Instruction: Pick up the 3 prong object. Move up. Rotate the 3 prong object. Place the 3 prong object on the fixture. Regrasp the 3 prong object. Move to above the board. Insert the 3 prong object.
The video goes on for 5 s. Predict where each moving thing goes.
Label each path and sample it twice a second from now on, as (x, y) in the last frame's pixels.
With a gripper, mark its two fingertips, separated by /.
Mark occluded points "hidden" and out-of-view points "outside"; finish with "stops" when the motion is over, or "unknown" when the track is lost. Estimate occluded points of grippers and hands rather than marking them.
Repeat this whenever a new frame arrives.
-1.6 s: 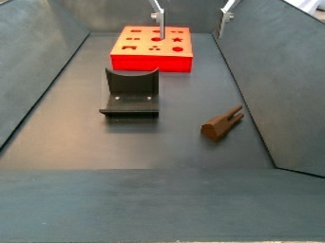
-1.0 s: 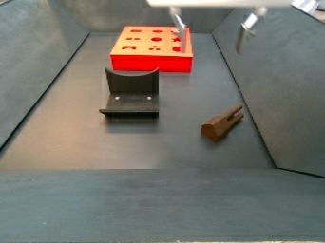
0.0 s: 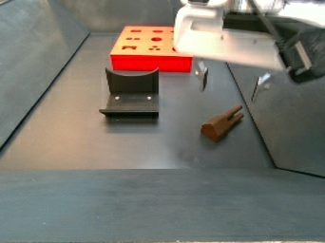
brown three-prong object: (221, 124) (221, 124) (221, 124) (221, 123) (219, 120) (218, 117) (218, 113) (217, 105) (216, 85) (217, 71) (222, 73)
gripper: (205, 89)/(250, 98) (205, 100)/(247, 110) (205, 115)/(245, 127) (197, 120)/(234, 134) (202, 127)/(218, 134) (199, 122)/(214, 129) (200, 122)/(216, 128) (200, 112)/(216, 119) (199, 93)/(215, 99) (200, 76)/(216, 82) (202, 76)/(214, 85)

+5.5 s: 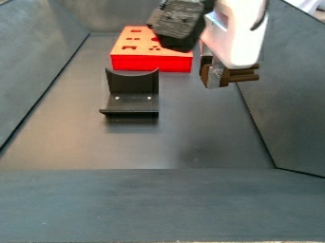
brown three-prong object: (227, 75) (230, 78) (232, 81) (229, 84) (222, 85) (217, 88) (212, 94) (209, 110) (206, 119) (204, 126) (204, 126)
gripper: (204, 76)/(211, 85) (207, 76)/(207, 85) (211, 76)/(204, 84) (213, 77)/(201, 83) (216, 79)/(199, 82) (217, 80)/(198, 80) (216, 90)/(198, 90) (212, 106)/(195, 106) (219, 115)/(183, 116) (222, 100)/(184, 101) (228, 82)/(186, 81)

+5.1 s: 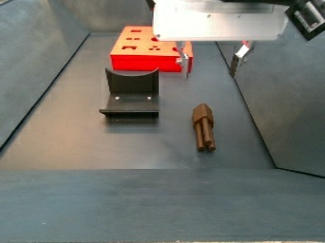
gripper: (229, 77)/(187, 78) (225, 78)/(190, 87) (220, 75)/(196, 90) (213, 74)/(203, 93) (206, 73)/(212, 94) (199, 73)/(219, 94) (194, 75)/(225, 92) (189, 77)/(229, 89) (187, 80)/(230, 85) (187, 83)/(229, 83) (187, 98)/(226, 98)

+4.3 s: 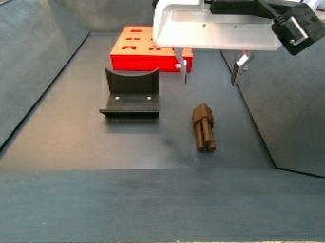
brown three-prong object: (204, 126) (204, 126) (204, 126) (205, 126) (206, 116) (209, 98) (213, 76) (220, 47) (202, 33) (183, 32) (164, 31)
gripper: (187, 82)/(229, 83) (187, 90)/(228, 90) (186, 107)/(224, 108) (191, 117)/(213, 117) (194, 107)/(211, 107) (196, 91)/(214, 91) (199, 69)/(219, 70) (204, 44)/(226, 44) (188, 33)/(208, 33) (171, 31)/(190, 31) (156, 31)/(175, 31)

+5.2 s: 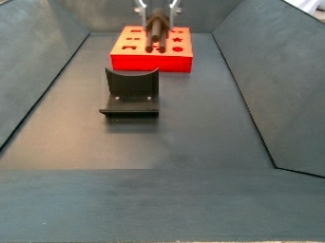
brown three-prong object: (157, 30) (147, 32) (138, 34) (131, 40) (133, 64) (132, 84) stops
gripper: (149, 29)/(168, 29) (132, 25)/(152, 26) (120, 22)/(140, 24) (120, 21)/(140, 22) (124, 49)/(142, 49) (123, 68)/(140, 68) (116, 69)/(146, 69) (108, 50)/(147, 49) (103, 22)/(147, 21) (106, 6)/(148, 4) (107, 9)/(148, 5)

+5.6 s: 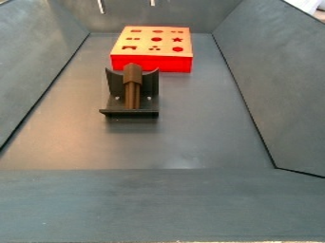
brown three-prong object: (133, 85) (133, 85) (133, 85) (133, 85) (133, 85) (133, 85) (133, 85) (134, 76) (135, 66) (136, 52) (138, 29)
gripper: (107, 12)/(149, 6) (107, 11)/(151, 6) (106, 8)/(152, 5) (105, 6)/(152, 3) (110, 32)/(153, 29) (114, 60)/(153, 57) (116, 78)/(152, 76) (115, 78)/(152, 76) (126, 68)/(143, 66) (126, 43)/(146, 41) (126, 8)/(149, 6)

